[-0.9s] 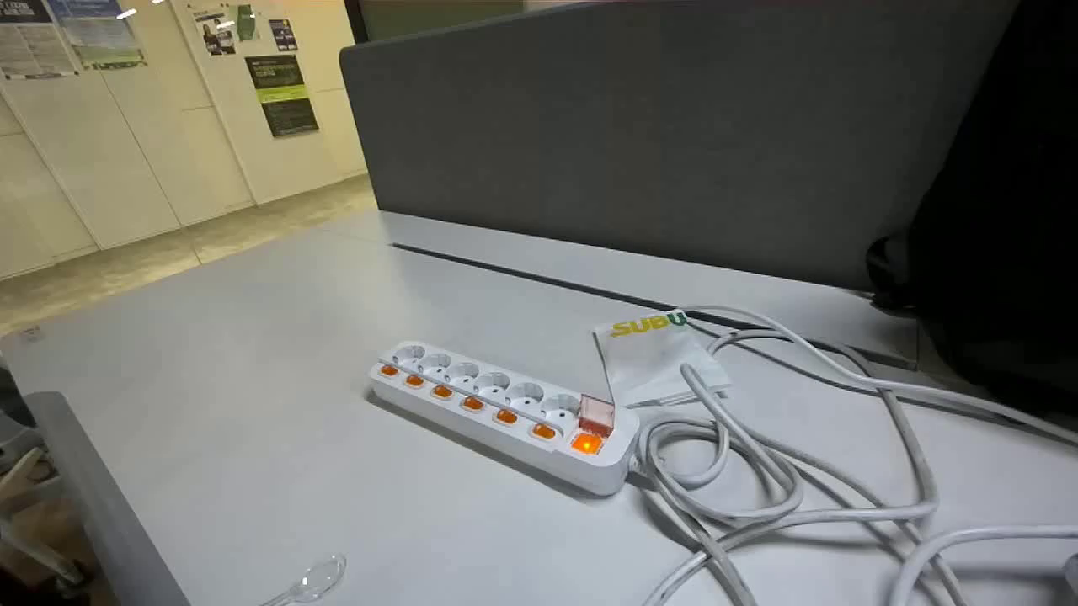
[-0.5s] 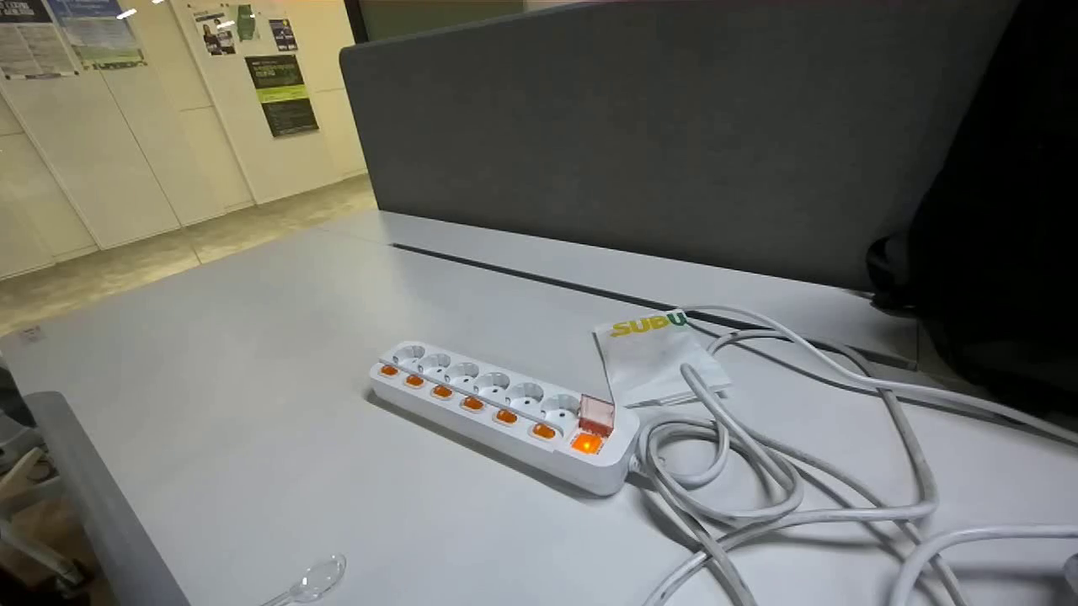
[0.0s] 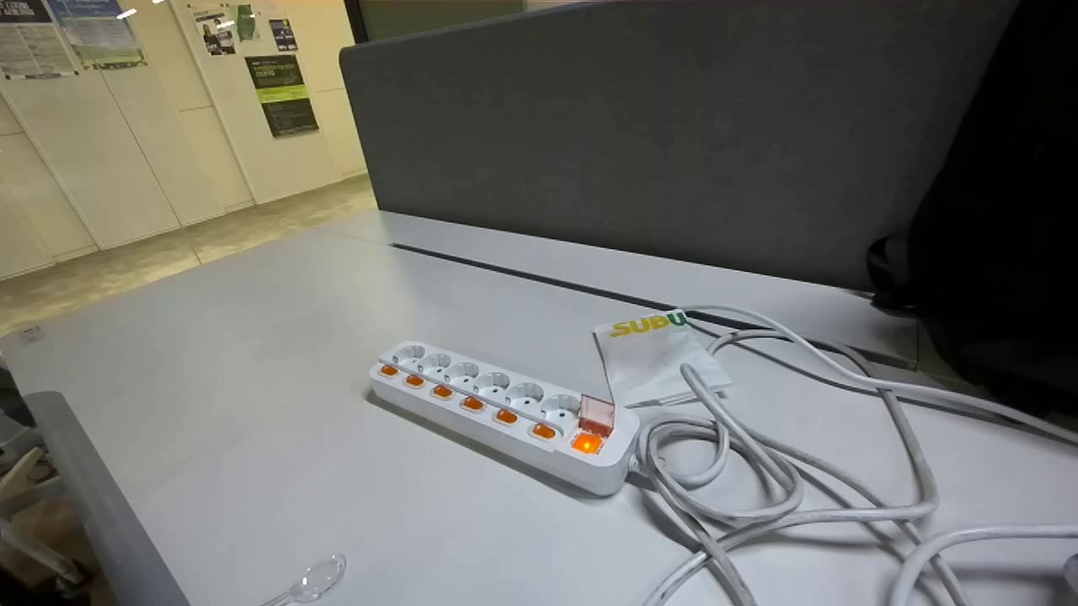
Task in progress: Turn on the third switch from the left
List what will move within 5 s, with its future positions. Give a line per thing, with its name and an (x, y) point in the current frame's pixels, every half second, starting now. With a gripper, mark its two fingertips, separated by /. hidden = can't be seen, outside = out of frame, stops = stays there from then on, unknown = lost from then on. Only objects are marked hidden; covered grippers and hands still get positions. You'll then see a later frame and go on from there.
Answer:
black robot gripper: outside outside (303, 27)/(381, 0) (401, 183)/(446, 161) (446, 270)/(461, 265) (431, 310)/(444, 307) (426, 321)/(440, 317) (436, 332)/(449, 328) (440, 358)/(452, 353) (435, 377)/(447, 372) (430, 389)/(442, 384)

